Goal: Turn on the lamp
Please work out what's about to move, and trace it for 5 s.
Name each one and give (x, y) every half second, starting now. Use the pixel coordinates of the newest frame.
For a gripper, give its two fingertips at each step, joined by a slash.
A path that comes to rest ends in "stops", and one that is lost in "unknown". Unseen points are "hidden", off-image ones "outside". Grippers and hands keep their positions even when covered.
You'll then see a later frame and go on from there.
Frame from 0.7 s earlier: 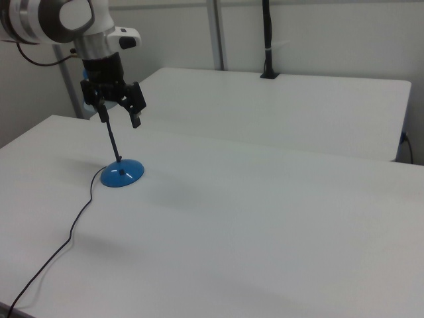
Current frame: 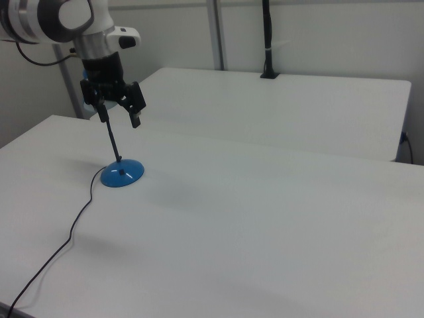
gripper: (137, 126)/(108, 121) (137, 126)/(109, 121) (142, 129)/(108, 129) (142, 158)/(116, 159) (127, 178)/(126, 178) (129, 184)/(128, 184) (132, 182)/(132, 182) (121, 167)/(121, 167) stops

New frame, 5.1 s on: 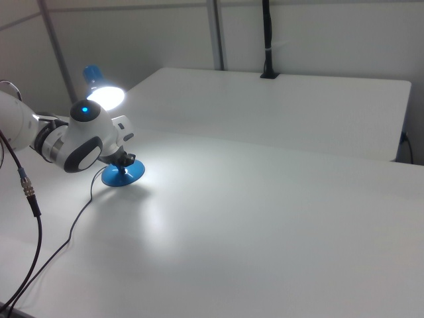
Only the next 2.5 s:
gripper: (122, 168)/(122, 168) (116, 174)/(116, 174) (131, 188)/(131, 188) (162, 169)/(145, 166) (175, 131)/(145, 126) unknown

